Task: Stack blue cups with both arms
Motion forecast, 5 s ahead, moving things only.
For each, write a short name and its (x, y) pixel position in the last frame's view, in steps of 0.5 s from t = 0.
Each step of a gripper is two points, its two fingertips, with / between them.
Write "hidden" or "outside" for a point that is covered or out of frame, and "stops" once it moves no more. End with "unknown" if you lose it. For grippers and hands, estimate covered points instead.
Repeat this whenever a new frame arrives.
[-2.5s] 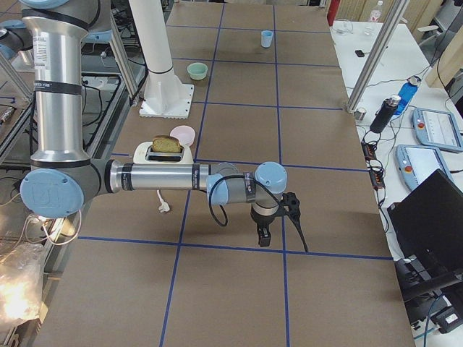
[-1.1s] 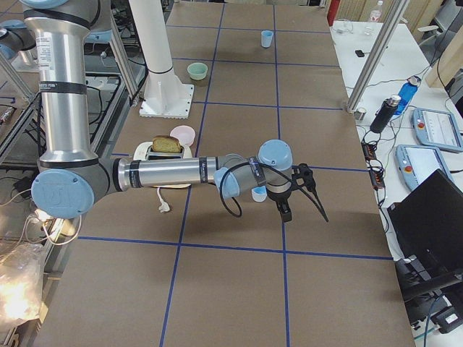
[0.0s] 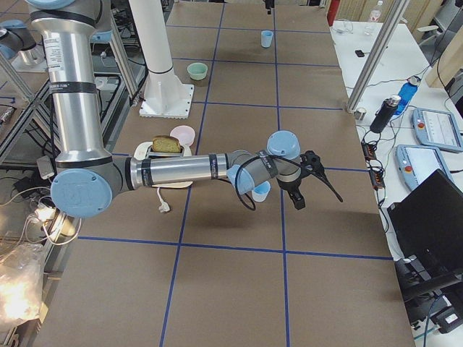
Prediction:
light blue cup: (267, 39) (267, 39) (267, 39) (267, 39) (267, 39) (269, 39) (264, 58) (260, 77) (255, 94) (252, 96) (250, 98)
robot's left gripper: (274, 8)/(270, 14) (270, 19)/(267, 25) (269, 25)/(266, 30) (270, 29)/(268, 34) (269, 33)/(269, 34) (272, 32)/(272, 32) (273, 48)/(273, 48) (262, 76)/(262, 76) (254, 90)/(254, 90) (251, 92)/(251, 92) (251, 91)/(251, 94)
robot's right gripper: (287, 186)/(298, 206) (286, 187)/(297, 208) (285, 189)/(296, 209) (283, 190)/(294, 211) stops

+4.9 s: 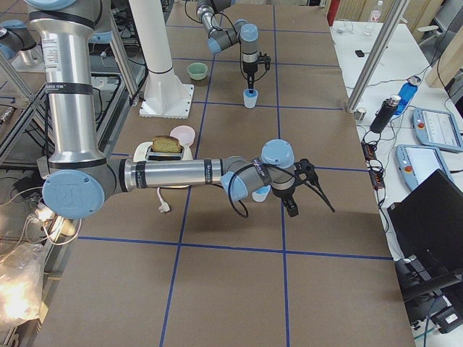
light blue cup: (260, 190) (260, 190) (260, 190) (260, 190) (260, 190) (260, 190) (260, 190) (260, 190) (265, 174) (273, 148) (279, 116)
robot's left gripper: (251, 92)/(251, 93) (258, 77)/(257, 85) (273, 45)/(271, 53) (285, 10)/(281, 18) outside outside stops
robot's right gripper: (281, 192)/(291, 213) (281, 191)/(292, 212) (282, 184)/(292, 205) (275, 165)/(282, 185) (264, 166)/(272, 184) (263, 178)/(271, 196) (261, 185)/(269, 202) (260, 190)/(266, 201) (265, 190)/(265, 191) (272, 171)/(273, 171) (281, 119)/(281, 119)

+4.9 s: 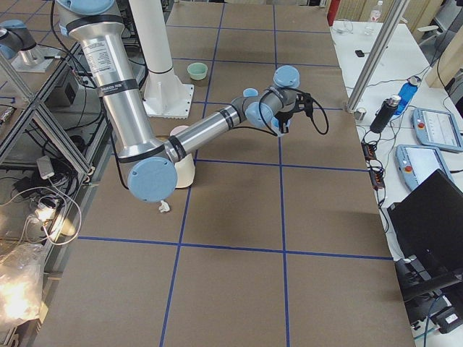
light blue cup: (279, 127) (270, 101) (258, 89) (252, 86) (251, 91) (250, 96) hidden hidden (250, 96) stops
robot's right gripper: (281, 129)/(281, 129) (271, 94)/(270, 94) (253, 85)/(252, 86) (249, 87)/(249, 88) (247, 92)/(247, 92) (250, 88)/(248, 96) (266, 86)/(265, 98) (293, 107)/(297, 121) (315, 147)/(324, 164) (289, 204)/(298, 227) (264, 230)/(269, 256)

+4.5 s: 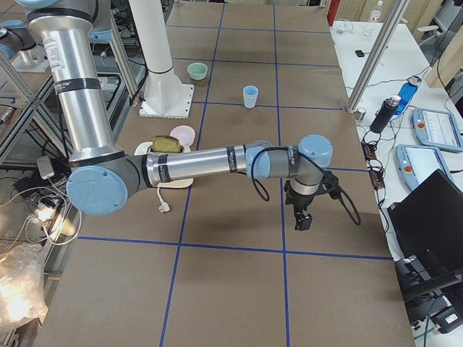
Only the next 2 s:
robot's right gripper: (289, 204)/(298, 227) (264, 230)/(269, 256) stops

